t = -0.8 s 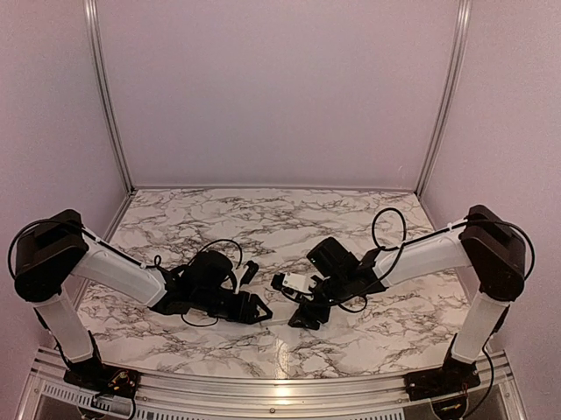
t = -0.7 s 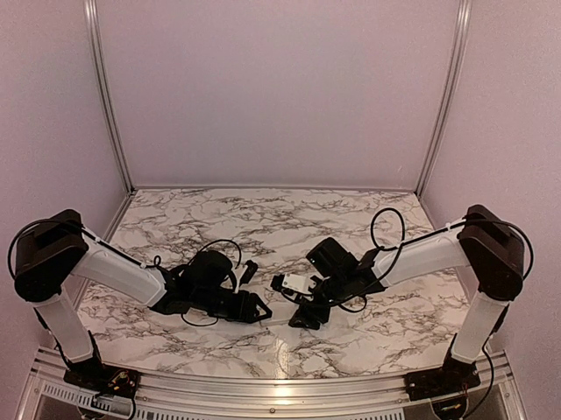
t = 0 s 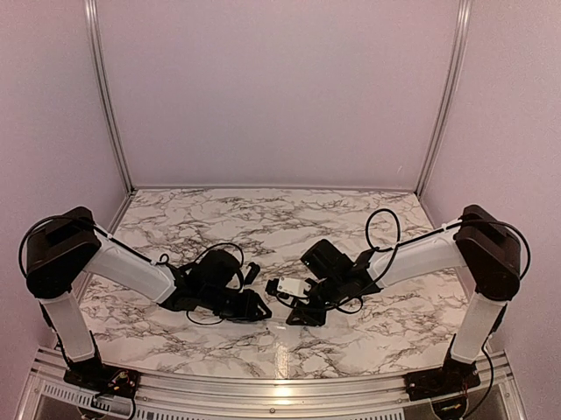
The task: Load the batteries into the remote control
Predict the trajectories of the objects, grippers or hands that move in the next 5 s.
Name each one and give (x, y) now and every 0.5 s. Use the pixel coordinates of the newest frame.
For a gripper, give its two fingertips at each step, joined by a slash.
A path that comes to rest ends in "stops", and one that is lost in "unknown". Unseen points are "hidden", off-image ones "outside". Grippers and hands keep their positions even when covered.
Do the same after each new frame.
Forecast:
robot's left gripper: (263, 316)/(270, 315) (264, 313)/(274, 312) (265, 309)/(269, 308) (265, 310)/(279, 309) (267, 307)/(277, 306) (263, 304)/(272, 303) (253, 315)/(271, 313) (266, 316)/(275, 314) (271, 309)/(275, 307) (269, 308)/(276, 304) (275, 305)/(279, 303)

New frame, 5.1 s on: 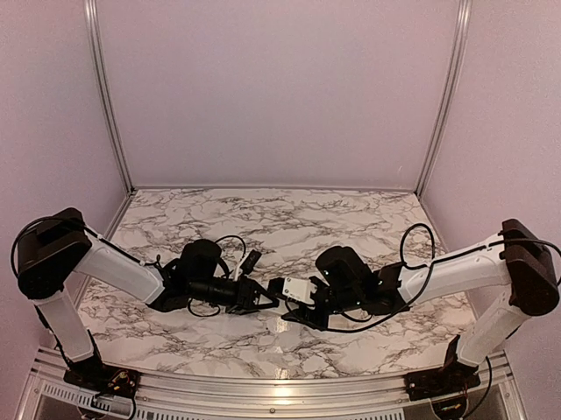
white remote control: (284, 308) (284, 308) (288, 291) (285, 274) (283, 269) (283, 269) (291, 242) (258, 279) (241, 295) (235, 298) (236, 297)
robot's left gripper: (274, 306)/(278, 304) (269, 307)/(274, 303) (250, 271)/(264, 274) (246, 254)/(254, 264) (263, 251)/(266, 262) (269, 249)/(269, 255) (276, 223)/(282, 225) (254, 255)/(266, 258) (238, 282)/(250, 285) (232, 280)/(257, 287) (228, 236)/(259, 244)
robot's right gripper: (284, 316)/(286, 303) (282, 315)/(284, 302) (283, 315)/(286, 303) (280, 281)/(281, 272) (279, 273)/(277, 264) (278, 271)/(276, 264) (311, 246)/(313, 229) (327, 248)/(335, 232) (327, 256)/(335, 239) (325, 259)/(334, 243) (324, 247)/(335, 232)

